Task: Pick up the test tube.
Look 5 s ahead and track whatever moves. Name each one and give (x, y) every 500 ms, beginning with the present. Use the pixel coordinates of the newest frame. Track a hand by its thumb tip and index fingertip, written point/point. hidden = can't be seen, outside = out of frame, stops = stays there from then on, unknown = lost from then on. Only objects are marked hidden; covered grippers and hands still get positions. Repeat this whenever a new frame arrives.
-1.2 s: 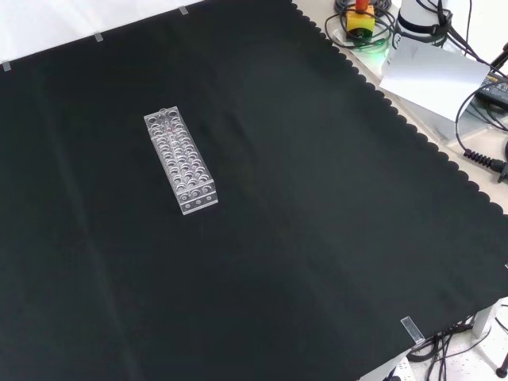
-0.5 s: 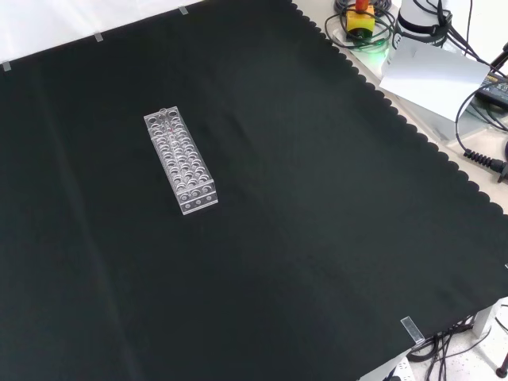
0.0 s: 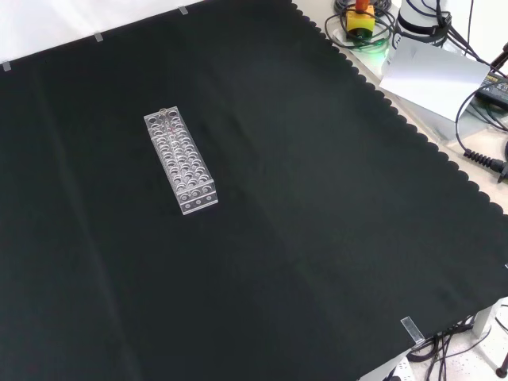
clear test tube: (167, 125) (167, 125) (167, 125) (167, 125) (167, 125) (167, 125) (167, 125) (168, 126) (168, 126) (164, 120) (160, 111)
white five-fingered robot hand: outside (231, 20)/(165, 5) (220, 38)/(157, 25) (202, 67)/(145, 58) (191, 91)/(136, 84) (184, 110)/(131, 104) (190, 119)/(144, 119) (186, 123)/(153, 123) (180, 125)/(159, 124) (173, 119)/(155, 113) (167, 111)/(151, 102)

